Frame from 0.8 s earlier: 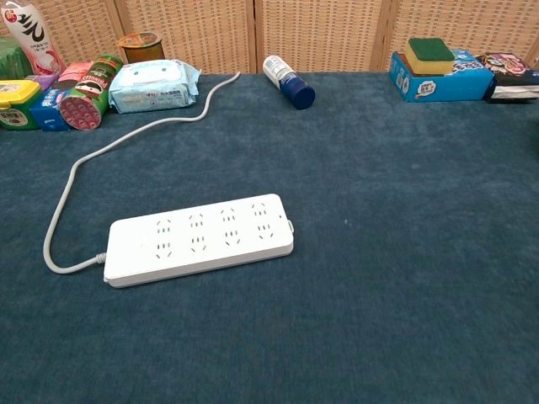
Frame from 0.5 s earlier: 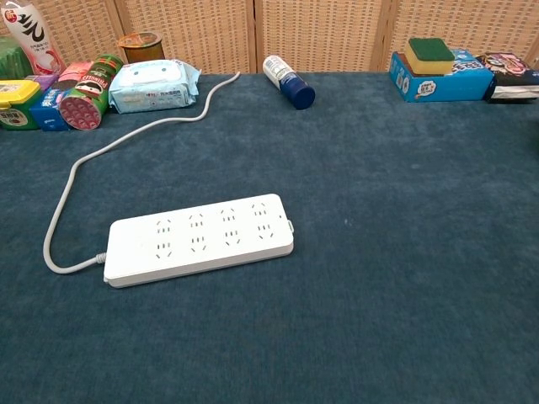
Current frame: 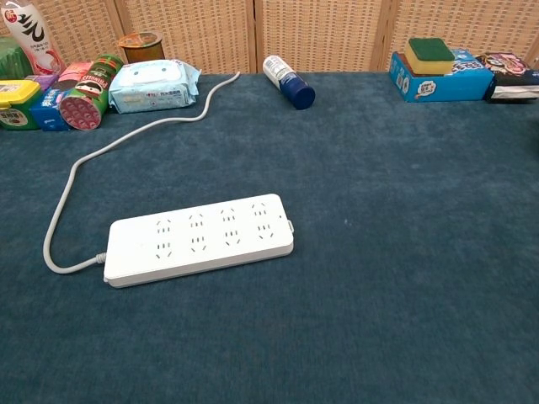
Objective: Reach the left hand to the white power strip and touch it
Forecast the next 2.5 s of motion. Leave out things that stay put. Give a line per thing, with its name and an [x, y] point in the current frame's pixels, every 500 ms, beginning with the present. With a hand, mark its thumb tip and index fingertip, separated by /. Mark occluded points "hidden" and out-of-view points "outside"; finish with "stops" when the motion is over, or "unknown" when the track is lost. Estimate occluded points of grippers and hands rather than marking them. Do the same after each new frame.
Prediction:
left robot hand: outside [30, 241]/[77, 194] [83, 272]/[120, 240] [94, 270]/[129, 240] [105, 268]/[137, 242] [87, 240]/[119, 206]

